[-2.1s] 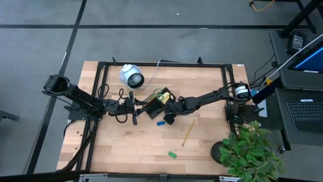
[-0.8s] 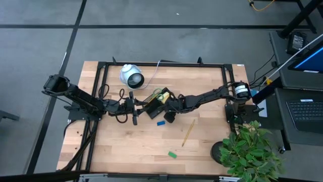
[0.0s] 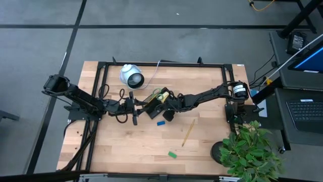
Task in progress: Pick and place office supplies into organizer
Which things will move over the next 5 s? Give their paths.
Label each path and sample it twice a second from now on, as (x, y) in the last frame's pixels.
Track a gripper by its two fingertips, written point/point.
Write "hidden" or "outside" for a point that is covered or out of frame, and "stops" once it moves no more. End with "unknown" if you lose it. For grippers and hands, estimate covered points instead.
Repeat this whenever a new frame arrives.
robot's right gripper: (168, 109)/(172, 104) (169, 108)/(172, 105) (170, 108)/(172, 106) (170, 108)/(171, 107) (172, 111)/(173, 109) (167, 114)/(168, 113) (159, 113)/(160, 111) (156, 111)/(157, 109) (156, 109)/(157, 107) stops

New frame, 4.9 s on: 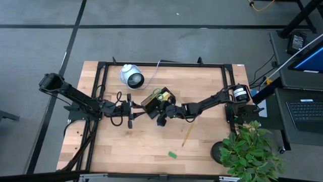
blue eraser: hidden hidden hidden (161, 123) (161, 123) hidden hidden hidden hidden (156, 116) hidden
robot's right gripper: (156, 108)/(157, 106) (155, 109)/(157, 106) (153, 112)/(154, 108) (160, 123)/(159, 119) (161, 126)/(161, 122) (161, 126)/(160, 122) (161, 125)/(161, 121) (162, 123)/(161, 122) (163, 122)/(163, 121) (158, 118)/(158, 118) (154, 114)/(154, 114)

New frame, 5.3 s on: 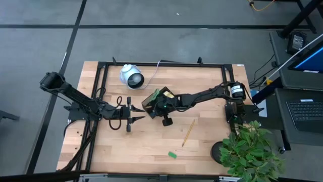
robot's left gripper: (146, 112)/(146, 117) (146, 112)/(146, 117) (146, 112)/(146, 117) (145, 112)/(146, 117) (145, 112)/(145, 117) (145, 112)/(145, 117) (145, 115)/(145, 120) (151, 120)/(151, 124) (154, 122)/(154, 126) (154, 125)/(154, 130) (154, 125)/(154, 130)
robot's right gripper: (155, 114)/(155, 113) (155, 112)/(154, 111) (156, 110)/(155, 107) (156, 109)/(155, 106) (166, 110)/(166, 109) (180, 123)/(180, 123) (189, 130)/(189, 128) (193, 133)/(190, 129) (194, 132)/(192, 129) (193, 130)/(190, 126) (194, 126)/(191, 123)

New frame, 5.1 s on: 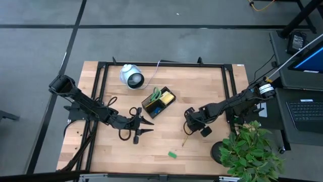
yellow pencil: (188, 133) (188, 133) (188, 133) (189, 132) (188, 131) (185, 130) (182, 130) (178, 129) (176, 121) (175, 120) (177, 118)
robot's left gripper: (154, 125)/(154, 130) (154, 123)/(154, 128) (154, 123)/(154, 128) (154, 123)/(154, 128) (154, 123)/(154, 128) (154, 123)/(154, 128) (154, 123)/(154, 128) (154, 123)/(154, 128) (155, 122)/(155, 127) (157, 115)/(158, 120) (163, 114)/(163, 119)
robot's right gripper: (194, 127)/(191, 124) (194, 129)/(192, 126) (193, 128)/(191, 126) (194, 129)/(191, 126) (193, 129)/(192, 128) (192, 128)/(191, 127) (187, 128)/(187, 128) (185, 129)/(184, 128) (181, 120)/(180, 119) (175, 120)/(175, 119) (175, 120)/(174, 118)

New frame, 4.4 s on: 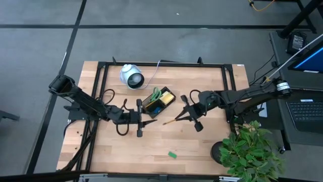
yellow pencil: (175, 120) (177, 119) (177, 118) (177, 118) (177, 118) (177, 118) (177, 118) (177, 119) (175, 118) (167, 114) (161, 111)
robot's left gripper: (157, 115)/(157, 120) (160, 114)/(160, 119) (169, 114)/(169, 120) (172, 115)/(171, 120) (172, 115)/(172, 120) (177, 116)/(177, 122) (176, 116)/(175, 121) (175, 119)/(175, 120) (175, 118)/(175, 119) (170, 112)/(170, 113) (166, 107)/(166, 108)
robot's right gripper: (176, 120)/(175, 119) (175, 120)/(175, 119) (175, 119)/(174, 118) (175, 119)/(174, 118) (175, 119)/(174, 118) (175, 120)/(174, 118) (175, 120)/(174, 119) (175, 120)/(175, 119) (175, 120)/(174, 119) (175, 118)/(174, 116) (175, 116)/(174, 110)

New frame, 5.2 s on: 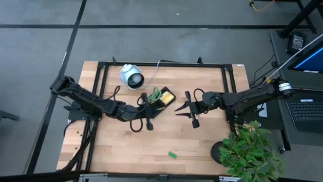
yellow pencil: (159, 109) (144, 99) (145, 98) (150, 102) (154, 102) stops
robot's left gripper: (164, 107)/(164, 108) (150, 99)/(150, 99) (148, 97)/(148, 97) (150, 99)/(150, 99) (151, 99)/(152, 100) (151, 99)/(153, 101) (151, 103)/(152, 107) (148, 109)/(148, 109) (144, 113)/(144, 113) (143, 118)/(143, 118) (142, 122)/(142, 122)
robot's right gripper: (175, 115)/(175, 111) (176, 114)/(176, 113) (176, 114)/(176, 114) (176, 114)/(176, 114) (176, 114)/(176, 114) (176, 114)/(176, 114) (176, 114)/(176, 114) (176, 112)/(176, 112) (178, 131)/(178, 131) (174, 150)/(174, 150) (175, 159)/(175, 159)

